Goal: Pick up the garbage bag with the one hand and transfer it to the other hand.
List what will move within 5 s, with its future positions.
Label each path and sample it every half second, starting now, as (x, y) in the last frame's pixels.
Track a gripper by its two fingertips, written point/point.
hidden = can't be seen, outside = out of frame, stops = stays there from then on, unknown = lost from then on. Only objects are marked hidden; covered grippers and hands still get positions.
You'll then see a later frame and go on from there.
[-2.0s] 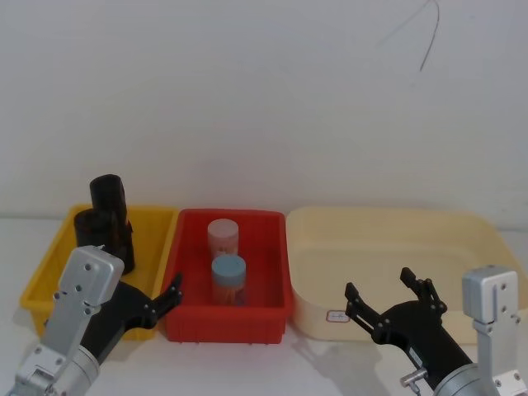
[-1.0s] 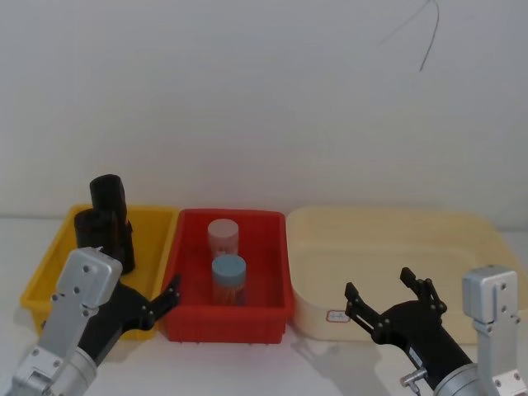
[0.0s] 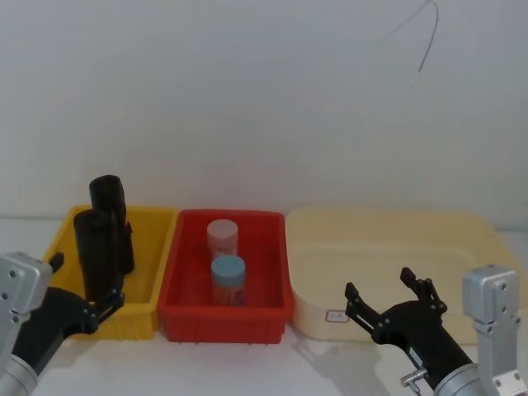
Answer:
black garbage bag roll: (98, 258) (98, 258) (98, 258) (99, 258) (103, 255) (106, 252) (129, 218) (171, 188) (230, 184) (298, 195) (335, 200)
robot's left gripper: (67, 255)/(125, 278) (57, 245)/(115, 266) (60, 236)/(115, 255) (66, 226)/(119, 243) (82, 223)/(120, 234) (96, 221)/(121, 228) (120, 174)/(145, 184) (163, 144)/(186, 156) (227, 138)/(249, 153) (307, 148)/(326, 164) (341, 153)/(360, 170)

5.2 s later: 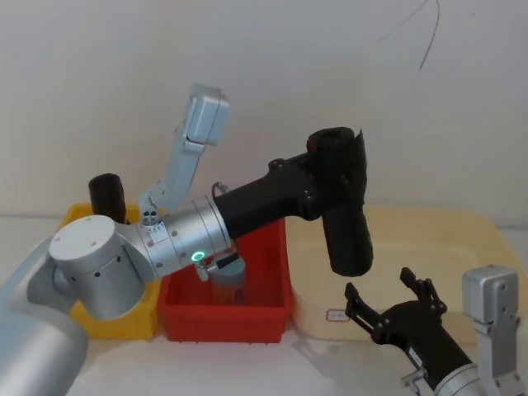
robot's right gripper: (349, 289)/(402, 273) (349, 287)/(402, 270) (337, 284)/(389, 257) (317, 304)/(365, 266) (322, 312)/(370, 272) (351, 312)/(400, 274) (362, 295)/(411, 257) (340, 284)/(388, 242) (331, 270)/(378, 228) (324, 261)/(369, 221) (312, 246)/(356, 208)

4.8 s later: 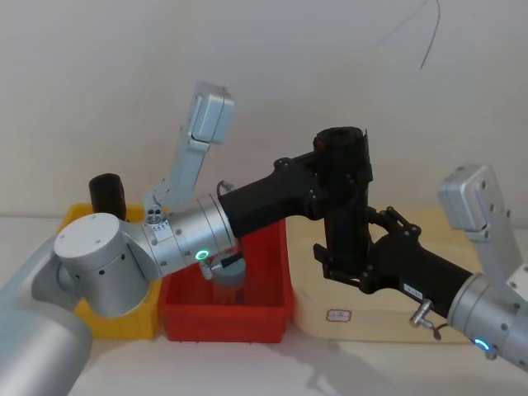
black garbage bag roll: (345, 202) (344, 202) (346, 200) (355, 197) (367, 193) (413, 193) (427, 217) (389, 273) stops
robot's left gripper: (351, 152)/(370, 169) (351, 152)/(370, 169) (351, 152)/(370, 169) (346, 147)/(377, 176) (342, 145)/(379, 179) (342, 145)/(379, 179) (342, 145)/(379, 179) (340, 144)/(377, 178) (297, 132)/(337, 164) (215, 115)/(260, 143) (146, 110)/(195, 136)
robot's right gripper: (315, 251)/(360, 212) (309, 230)/(343, 202) (312, 218)/(334, 201) (315, 212)/(336, 195) (334, 209)/(355, 193) (383, 204)/(404, 191) (417, 211)/(440, 200) (427, 220)/(468, 200) (397, 205)/(441, 181) (330, 204)/(370, 175) (264, 225)/(299, 192)

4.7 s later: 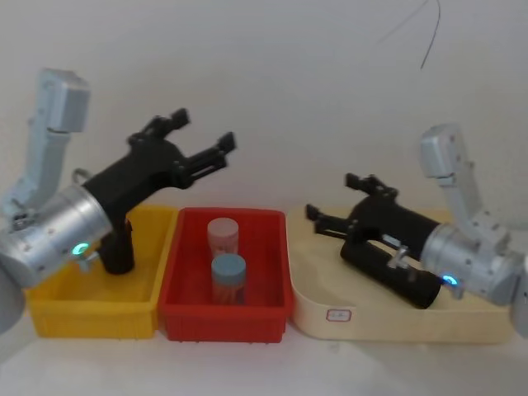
clear jar with blue lid: (229, 284) (229, 284) (229, 284) (229, 284) (229, 284) (229, 284) (229, 284) (228, 280) (233, 264) (266, 210) (301, 243)
robot's left gripper: (187, 111)/(233, 138) (135, 109)/(185, 135) (120, 108)/(171, 134) (115, 107)/(167, 133) stops
robot's right gripper: (308, 209)/(346, 178) (252, 233)/(286, 198) (235, 257)/(265, 221) (225, 277)/(252, 239) (218, 283)/(243, 246) (211, 284)/(236, 247) (207, 284)/(231, 248) (208, 279)/(224, 254) (209, 261)/(225, 236) (245, 204)/(265, 179) (314, 187)/(338, 163)

